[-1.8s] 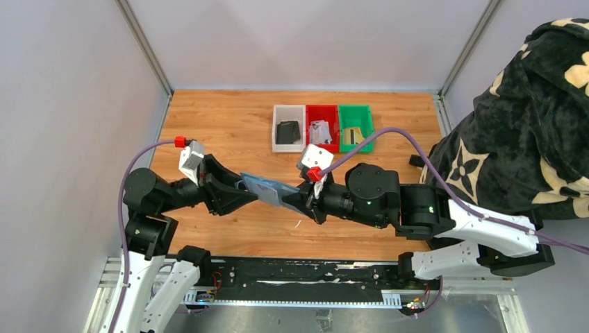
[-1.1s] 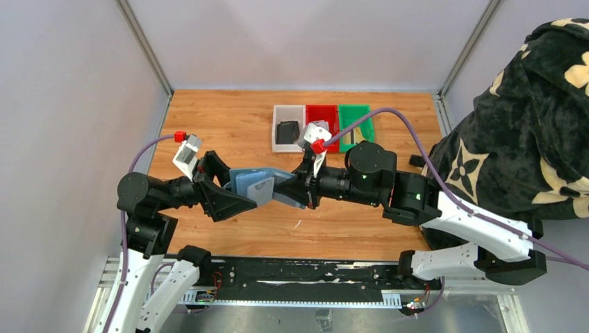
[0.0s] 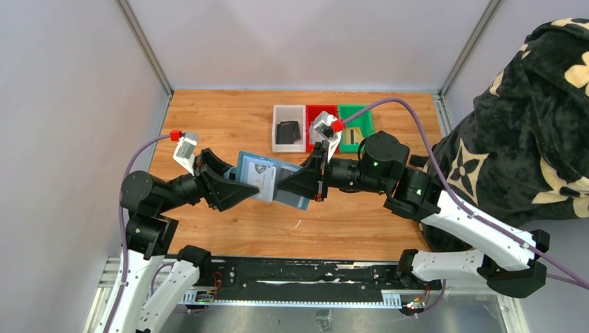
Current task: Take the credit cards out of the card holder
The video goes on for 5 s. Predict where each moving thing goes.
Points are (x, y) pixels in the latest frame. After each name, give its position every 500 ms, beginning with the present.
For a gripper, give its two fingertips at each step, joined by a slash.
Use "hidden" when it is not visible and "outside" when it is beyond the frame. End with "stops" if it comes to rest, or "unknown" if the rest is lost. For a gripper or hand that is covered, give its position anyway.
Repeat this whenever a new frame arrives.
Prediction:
white credit card: (260, 179) (258, 182) (256, 183) (261, 178) (263, 175) (263, 173) (263, 171) (265, 172) (274, 177) (274, 174) (283, 166)
dark grey credit card: (290, 186) (286, 189) (284, 189) (287, 185) (289, 182) (288, 179) (286, 175) (288, 175) stops
robot's left gripper: (256, 176)/(258, 188) (256, 177)/(257, 186) (257, 180)/(257, 181) (263, 178)/(263, 179) (264, 173)/(264, 173) (264, 171)/(264, 171) stops
robot's right gripper: (277, 183)/(278, 183) (274, 185)/(274, 184) (272, 187)/(272, 186) (301, 154)/(306, 147) (293, 166)/(296, 162) (281, 177)/(283, 174) (273, 180)/(273, 178) (271, 177)/(271, 177) (281, 182)/(281, 182) (279, 181)/(278, 180) (282, 174)/(282, 174)

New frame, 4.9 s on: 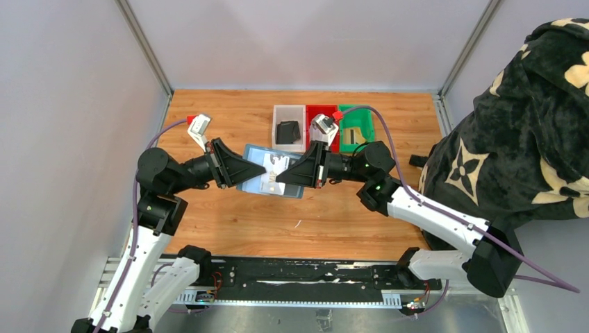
white credit card: (275, 173) (312, 140) (325, 123) (322, 125) (318, 133) (311, 142) stops
white bin: (289, 128) (289, 128) (289, 128) (289, 128) (287, 131) (278, 141) stops
red bin: (322, 128) (322, 128) (322, 128) (322, 128) (320, 131) (312, 139) stops
green bin: (356, 128) (356, 128) (356, 128) (356, 128) (353, 131) (346, 137) stops
robot's right gripper: (277, 177)/(277, 177) (327, 143)/(327, 143) (328, 120)/(328, 120) (322, 123)/(322, 123) (313, 138)/(313, 138) (300, 149)/(303, 149) (300, 119)/(314, 118) (319, 179)/(320, 166) (308, 191)/(305, 177) (299, 190)/(298, 187) (299, 191)/(299, 191)

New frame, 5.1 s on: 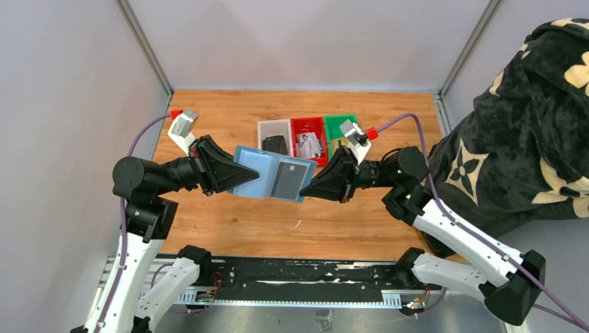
blue card holder: (272, 174) (271, 175) (265, 169) (261, 164) (258, 162) (261, 167) (265, 169) (267, 171) (269, 167) stops
dark grey credit card: (288, 180) (283, 181) (272, 177) (265, 171) (257, 166) (251, 168) (250, 171) (253, 171) (256, 168) stops
robot's left gripper: (258, 171)/(258, 172) (258, 171)/(258, 172) (260, 171)/(259, 176) (259, 174)/(259, 175) (251, 161)/(259, 183) (254, 169)/(257, 178) (254, 169)/(254, 170) (256, 169)/(256, 169) (260, 166)/(260, 166) stops
robot's right gripper: (299, 191)/(299, 191) (291, 197)/(291, 195) (284, 188)/(284, 188) (280, 178)/(280, 175) (270, 170)/(270, 170) (283, 180)/(283, 180) (287, 181)/(287, 180) (301, 168)/(306, 157) (288, 162)/(291, 153) (272, 174)/(273, 168) (266, 175)/(266, 173)

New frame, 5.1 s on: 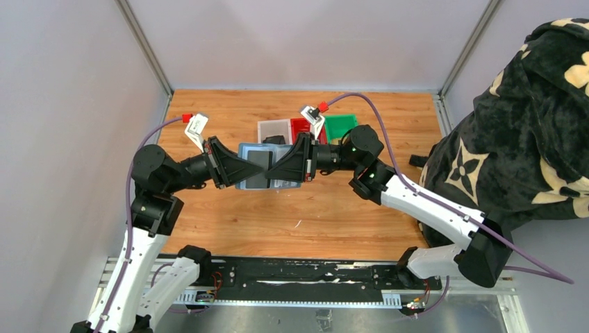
dark grey credit card: (259, 169) (264, 173) (267, 174) (279, 166) (308, 150) (316, 135) (283, 136) (273, 139) (274, 146) (274, 147) hidden
robot's left gripper: (262, 168)/(262, 169) (262, 171)/(262, 172) (262, 172)/(262, 172) (262, 171)/(262, 172) (261, 171)/(261, 171) (260, 171)/(260, 172) (260, 171)/(260, 172) (260, 172)/(260, 172) (258, 173)/(258, 173) (255, 166)/(255, 166) (254, 155)/(254, 156)
robot's right gripper: (266, 174)/(266, 173) (270, 176)/(270, 176) (274, 178)/(274, 178) (271, 174)/(271, 174) (306, 159)/(306, 159) (328, 134)/(328, 134) (280, 140)/(280, 140) (271, 138)/(272, 138) (270, 136)/(278, 136) (299, 141)/(312, 139) (316, 167)/(319, 159)

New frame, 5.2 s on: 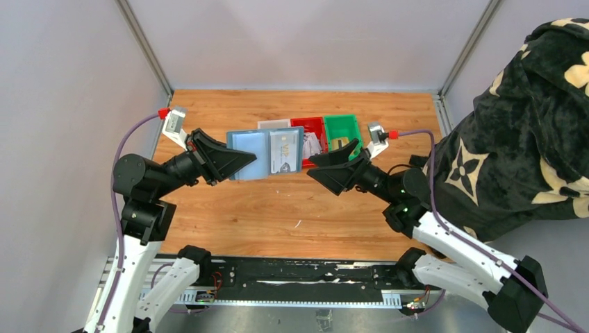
blue card holder: (265, 153) (263, 154) (269, 166) (271, 187) (261, 205) (253, 203) (253, 190) (256, 179) (264, 184) (278, 195) (277, 202)
robot's left gripper: (255, 153)/(255, 154) (255, 153)/(255, 154) (253, 161)/(262, 174) (255, 172)/(261, 194) (260, 182)/(265, 200) (263, 199)/(263, 201) (261, 183)/(261, 183) (261, 171)/(261, 171) (261, 168)/(261, 183) (265, 180)/(265, 195) (264, 198)/(264, 206)
robot's right gripper: (308, 170)/(309, 158) (284, 162)/(283, 158) (289, 163)/(289, 163) (296, 185)/(296, 185) (279, 200)/(279, 200) (268, 200)/(268, 200) (275, 190)/(276, 183) (276, 176)/(272, 169) (273, 170)/(273, 170) (283, 186)/(283, 186) (278, 196)/(278, 196)

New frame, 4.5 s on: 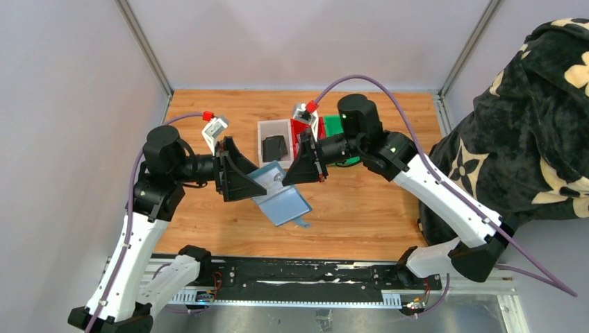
blue card holder: (278, 194) (277, 201) (276, 203) (273, 183) (270, 167) (270, 165) (269, 160) (265, 157) stops
robot's left gripper: (265, 177)/(265, 192) (264, 197)/(264, 206) (264, 203)/(264, 204) (263, 180)/(263, 181) (263, 168)/(263, 168) (263, 166)/(263, 166) (261, 163)/(261, 164) (257, 159)/(257, 159) stops
robot's right gripper: (282, 182)/(282, 182) (278, 197)/(278, 197) (272, 196)/(272, 189) (280, 165)/(283, 157) (266, 178)/(269, 175) (265, 174)/(269, 171) (265, 170)/(266, 170) (260, 165)/(260, 165) (268, 168)/(268, 168) (265, 169)/(265, 168) (255, 173)/(255, 173)

